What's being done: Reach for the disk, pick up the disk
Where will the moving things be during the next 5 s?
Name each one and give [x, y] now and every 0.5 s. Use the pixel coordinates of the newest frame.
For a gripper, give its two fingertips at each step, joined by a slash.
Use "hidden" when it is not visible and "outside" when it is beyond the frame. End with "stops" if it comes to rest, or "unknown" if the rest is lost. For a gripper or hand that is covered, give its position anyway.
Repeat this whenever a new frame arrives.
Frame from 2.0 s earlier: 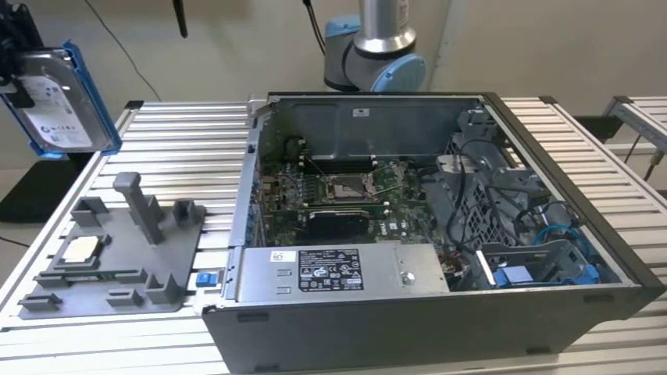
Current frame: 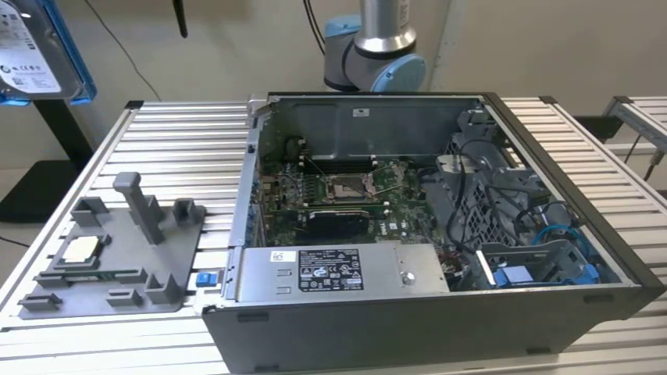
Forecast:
hard disk in blue caddy: [27, 41] [33, 41] [40, 41] [46, 41] [57, 41] [74, 41] [90, 41] [105, 41] [118, 41] [132, 40] [146, 40]
gripper: outside outside outside [6, 35]/[6, 35] [23, 35]/[23, 35] [41, 35]/[41, 35] [60, 34]/[60, 34] [76, 34]/[76, 34] [90, 34]/[90, 34] [105, 34]/[105, 34] [120, 34]/[120, 34]

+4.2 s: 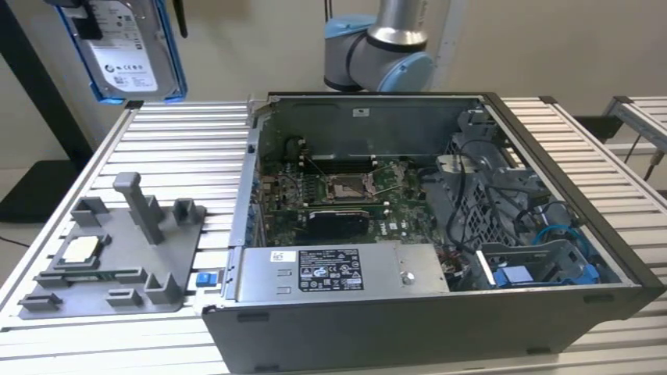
hard disk in blue caddy: [123, 41] [137, 40] [151, 40] [166, 40] [180, 40] [194, 40] [209, 40] [223, 40] [237, 39] [250, 39] [261, 39]
gripper: [96, 34]/[96, 34] [111, 34]/[111, 34] [126, 34]/[126, 34] [141, 34]/[141, 34] [155, 34]/[155, 34] [170, 34]/[170, 34] [185, 34]/[185, 34] [200, 34]/[200, 34] [214, 34]/[214, 34] [228, 34]/[228, 34] [241, 34]/[241, 34]

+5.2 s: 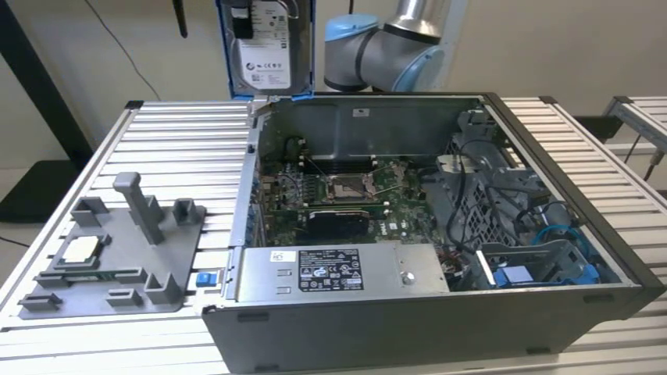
hard disk in blue caddy: [266, 39] [279, 39] [294, 38] [308, 37] [321, 37] [333, 37] [344, 37] [355, 37] [365, 37] [373, 37] [373, 37]
gripper: [246, 34]/[246, 34] [259, 34]/[259, 34] [273, 34]/[273, 34] [286, 33]/[286, 33] [298, 33]/[298, 33] [310, 33]/[310, 33] [321, 33]/[321, 33] [332, 33]/[332, 33] [341, 33]/[341, 33] [348, 33]/[348, 33] [350, 33]/[350, 33]

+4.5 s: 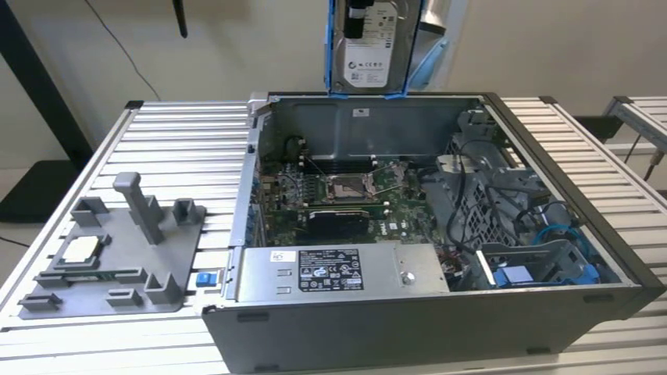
hard disk in blue caddy: [373, 37] [373, 37] [374, 37] [374, 38] [375, 39] [377, 42] [380, 46] [382, 49] [385, 52] [388, 56] [391, 60]
gripper: [348, 33]/[348, 33] [350, 33]/[350, 33] [350, 33]/[350, 33] [350, 33]/[350, 33] [351, 35]/[351, 35] [352, 37]/[352, 37] [354, 42]/[354, 42] [356, 45]/[356, 45] [358, 49]/[358, 49] [359, 52]/[359, 52] [361, 57]/[361, 57]

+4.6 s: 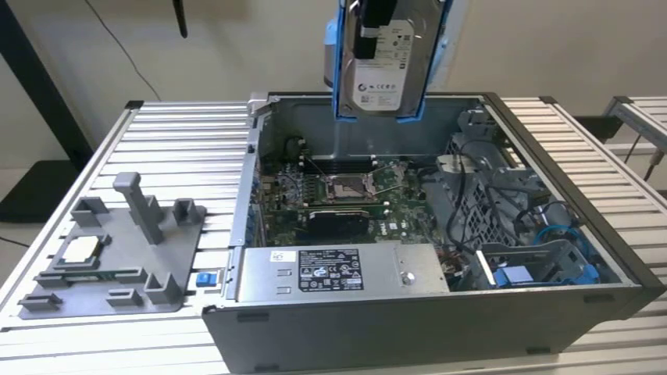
hard disk in blue caddy: [389, 57] [391, 61] [394, 65] [397, 69] [400, 74] [404, 82] [409, 87] [414, 94] [420, 100] [426, 106] [435, 111]
gripper: [360, 53]/[360, 53] [362, 57]/[362, 57] [363, 62]/[363, 62] [366, 66]/[366, 66] [368, 72]/[368, 72] [371, 79]/[371, 79] [374, 86]/[374, 86] [378, 93]/[378, 93] [383, 99]/[383, 99] [390, 105]/[390, 105] [398, 111]/[398, 111]

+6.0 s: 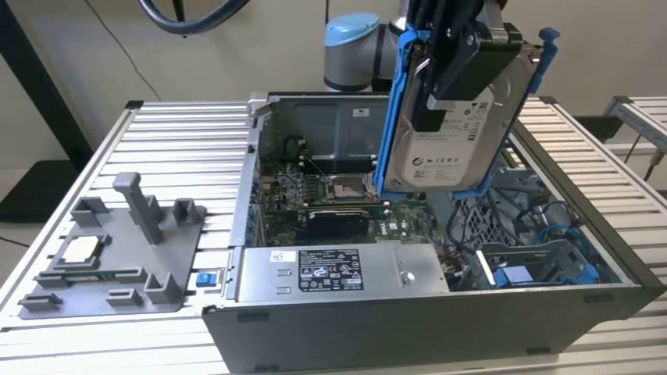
hard disk in blue caddy: [455, 123] [470, 128] [487, 132] [508, 138] [530, 144] [560, 151] [583, 157] [601, 161] [610, 165] [618, 168] [624, 171]
gripper: [419, 121]/[419, 121] [432, 126]/[432, 126] [449, 130]/[449, 130] [469, 135]/[469, 135] [491, 141]/[491, 141] [514, 148]/[514, 148] [536, 154]/[536, 154] [558, 160]/[558, 160] [574, 166]/[574, 166] stops

